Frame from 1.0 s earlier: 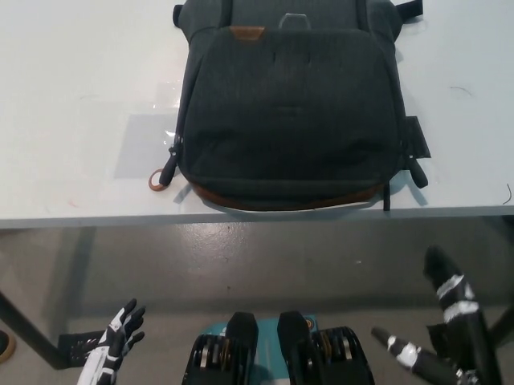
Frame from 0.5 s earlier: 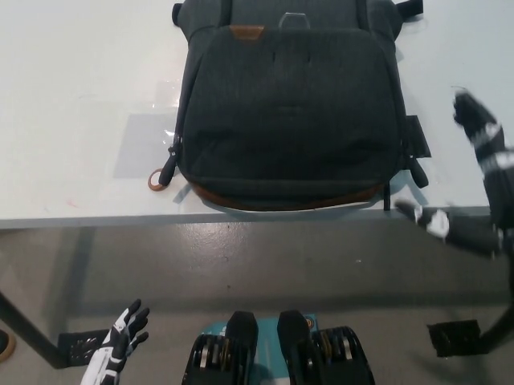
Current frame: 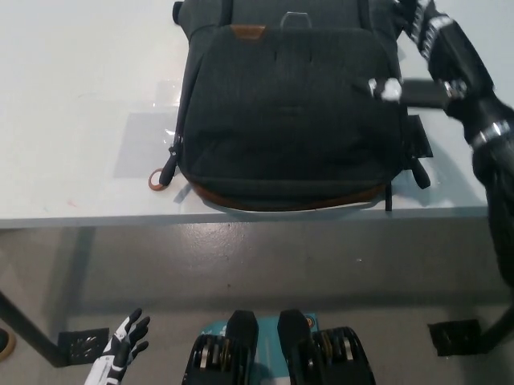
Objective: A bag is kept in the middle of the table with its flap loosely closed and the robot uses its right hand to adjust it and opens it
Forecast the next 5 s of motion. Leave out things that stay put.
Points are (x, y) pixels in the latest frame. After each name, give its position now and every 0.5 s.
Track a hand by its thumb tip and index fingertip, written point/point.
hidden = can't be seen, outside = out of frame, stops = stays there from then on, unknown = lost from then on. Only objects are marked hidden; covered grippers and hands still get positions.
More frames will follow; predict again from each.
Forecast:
dark grey backpack with flap: (292, 96) (294, 95) (292, 95) (292, 95) (291, 96) (292, 96) (292, 127) (292, 137) (291, 140) (289, 146) (290, 146)
left robot hand: (127, 341)/(140, 310) (128, 346)/(141, 314) (129, 346)/(142, 314) (129, 341)/(142, 308) (129, 337)/(143, 303) (130, 337)/(144, 304) (129, 332)/(145, 298) (129, 321)/(144, 286) (127, 314)/(144, 277) (125, 304)/(143, 266) (123, 298)/(141, 260)
right robot hand: (353, 85)/(394, 0) (336, 63)/(362, 0) (336, 75)/(348, 5) (329, 81)/(321, 22) (331, 52)/(312, 17) (347, 49)/(317, 5) (368, 112)/(334, 80) (343, 278)/(339, 223) (341, 339)/(351, 266) (355, 373)/(377, 294) (348, 376)/(372, 294)

